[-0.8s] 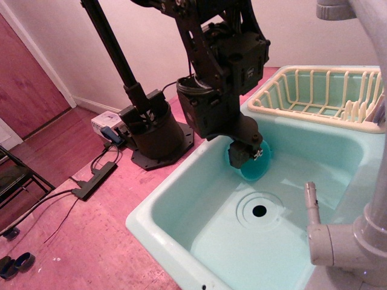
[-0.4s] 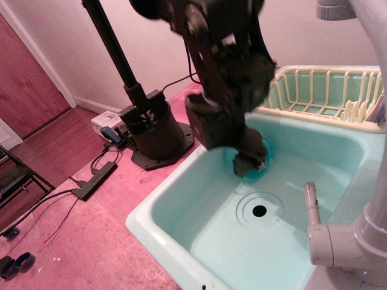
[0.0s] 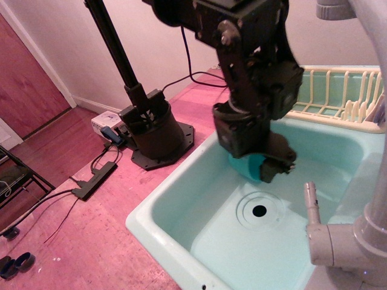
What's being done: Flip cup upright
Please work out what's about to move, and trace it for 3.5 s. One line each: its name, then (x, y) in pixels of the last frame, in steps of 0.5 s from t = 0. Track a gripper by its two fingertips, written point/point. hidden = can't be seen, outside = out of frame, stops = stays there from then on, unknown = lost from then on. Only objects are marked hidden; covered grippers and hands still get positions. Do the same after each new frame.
teal plastic cup: (250, 161) (256, 163) (255, 164) (243, 186) (232, 198) (229, 201) stops
black robot gripper: (265, 182)/(246, 158) (260, 167)/(243, 147) (244, 167)/(230, 152) (225, 184)/(213, 173) (217, 201)/(202, 193) (221, 188)/(199, 177) (231, 156)/(201, 138) (239, 130)/(203, 108)

